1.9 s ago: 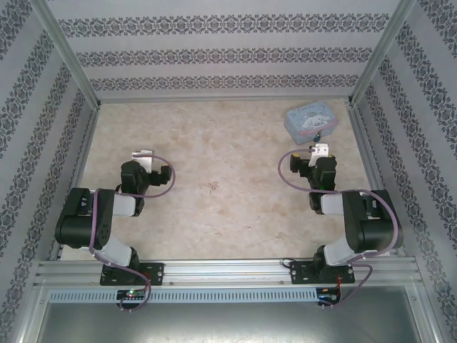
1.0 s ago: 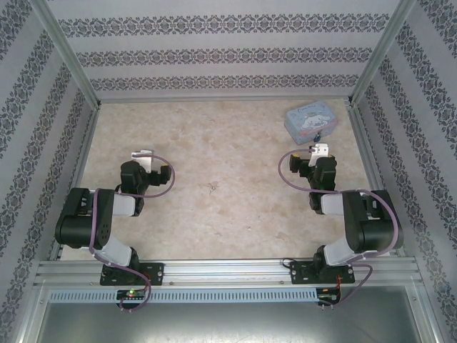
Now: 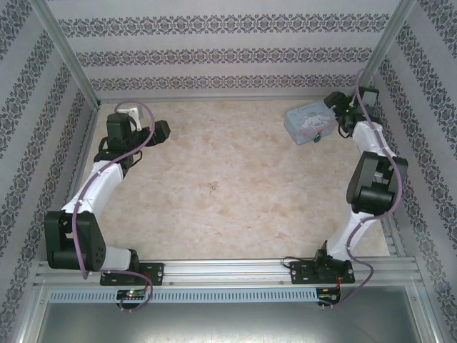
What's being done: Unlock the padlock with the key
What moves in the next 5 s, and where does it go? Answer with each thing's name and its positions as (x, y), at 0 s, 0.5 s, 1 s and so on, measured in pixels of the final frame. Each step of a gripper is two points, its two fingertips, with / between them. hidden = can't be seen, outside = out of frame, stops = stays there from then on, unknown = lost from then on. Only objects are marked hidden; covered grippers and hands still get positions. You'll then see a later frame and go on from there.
light blue cartoon tin box: (311, 122) (311, 122) (296, 127) (248, 146) (229, 153) stops
small teal padlock: (317, 138) (317, 138) (302, 143) (250, 163) (231, 170) (229, 171) (228, 171) (228, 171) (228, 171) (228, 171) hidden
robot's left gripper: (143, 131)/(166, 126) (162, 139)/(182, 134) (175, 133)/(195, 128) (183, 143)/(202, 139) (188, 148)/(206, 142) (194, 150)/(212, 144) (194, 150)/(212, 144) (181, 139)/(202, 136) (165, 136)/(189, 133) (158, 152)/(181, 147) (149, 155)/(172, 145)
robot's right gripper: (330, 100)/(342, 118) (331, 91)/(340, 108) (308, 100)/(317, 114) (254, 126)/(266, 136) (258, 131)/(270, 142) (239, 141)/(252, 151) (237, 145)/(249, 156) (251, 137)/(271, 147) (276, 138)/(296, 149) (235, 168)/(251, 171) (204, 189)/(219, 190)

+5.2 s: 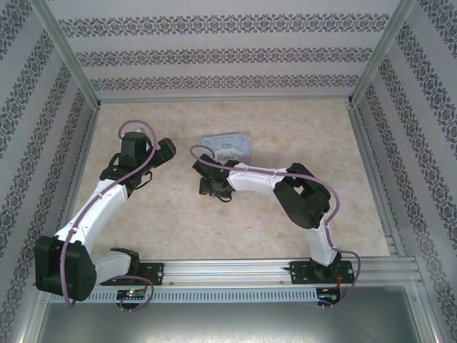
small keys on a ring: hidden hidden hidden hidden hidden (238, 194) (241, 187) (244, 185) stops
robot's left gripper: (148, 158)/(169, 146) (149, 164)/(169, 151) (150, 164)/(169, 151) (152, 165)/(171, 151) (164, 174)/(181, 160) (197, 184)/(212, 173) (228, 177)/(235, 171) (239, 177)/(244, 173) (243, 178)/(246, 174) stops
robot's right gripper: (206, 189)/(220, 191) (204, 188)/(217, 189) (211, 189)/(217, 189) (215, 190)/(216, 190) (227, 203)/(227, 203) (241, 194)/(241, 194) (244, 191)/(244, 191) (247, 189)/(247, 189) stops

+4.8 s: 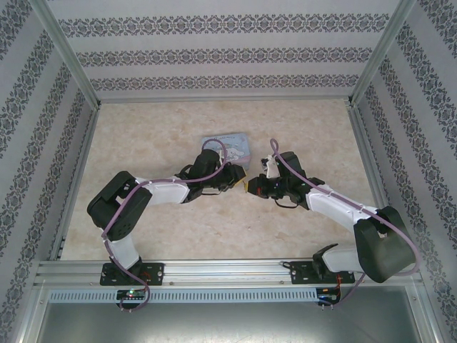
small keys on a ring: (245, 184) (245, 184) (245, 184) (245, 184) (244, 185) (242, 182) (238, 174) (239, 167) (241, 163) stops
robot's left gripper: (244, 177)/(247, 175) (244, 176)/(247, 174) (245, 177)/(247, 175) (246, 179)/(248, 177) (247, 178)/(247, 178) (245, 177)/(245, 177) (240, 163)/(241, 163) (239, 156)/(239, 156) (238, 152)/(238, 152) stops
robot's right gripper: (246, 188)/(246, 188) (246, 188)/(246, 188) (246, 188)/(246, 188) (246, 188)/(246, 188) (246, 188)/(246, 188) (251, 178)/(266, 186) (255, 164)/(268, 175) (256, 154)/(263, 163) (244, 156)/(247, 162) (240, 155)/(242, 159) (238, 158)/(240, 161)

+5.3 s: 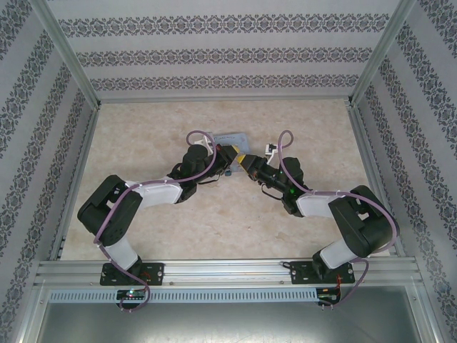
small keys on a ring: (239, 162) (237, 165) (236, 165) (239, 162) (244, 157) (248, 152) (240, 145) (235, 144) (233, 144) stops
robot's left gripper: (238, 150)/(238, 150) (237, 152)/(237, 151) (236, 154)/(236, 154) (234, 152)/(235, 152) (231, 158)/(237, 150) (217, 174)/(235, 165) (213, 180)/(234, 179) (219, 181)/(235, 182) (223, 174)/(236, 176) (218, 169)/(231, 171) (220, 165)/(233, 167)
robot's right gripper: (238, 159)/(239, 160) (237, 160)/(237, 161) (237, 163)/(237, 163) (239, 165)/(239, 165) (239, 165)/(239, 165) (249, 151)/(249, 152) (240, 141)/(240, 141) (230, 143)/(230, 143) stops

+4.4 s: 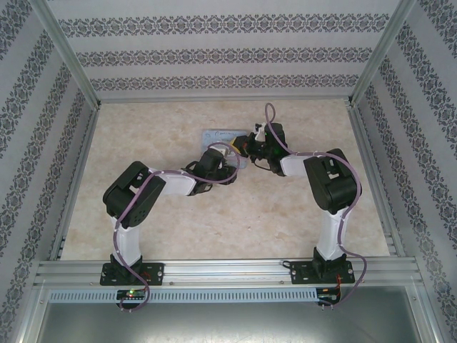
robot's left gripper: (220, 169)/(233, 172) (219, 166)/(232, 168) (224, 164)/(235, 164) (228, 164)/(239, 163) stops

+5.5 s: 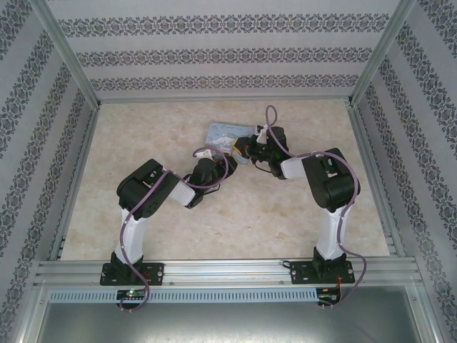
light blue cartoon tin box: (229, 143) (229, 143) (229, 143) (228, 144) (228, 148) (233, 154) stops
small teal padlock: hidden hidden hidden hidden (224, 161) (225, 167) stops
small keys on a ring: (232, 146) (232, 146) (232, 146) (236, 155) (244, 177) (246, 193) (239, 198) (236, 190) (237, 171) (238, 164) (238, 165)
robot's left gripper: (228, 164)/(234, 160) (228, 164)/(232, 162) (229, 162)/(231, 161) (228, 163)/(229, 162) (226, 168)/(227, 167) (229, 173)/(229, 172) (227, 176)/(227, 175) stops
robot's right gripper: (232, 144)/(232, 145) (232, 145)/(232, 145) (233, 145)/(233, 145) (235, 150)/(235, 150) (246, 178)/(246, 178) (245, 188)/(245, 188) (241, 195)/(241, 195) (235, 192)/(235, 192) (238, 157)/(238, 157) (239, 160)/(239, 160) (238, 161)/(238, 161)

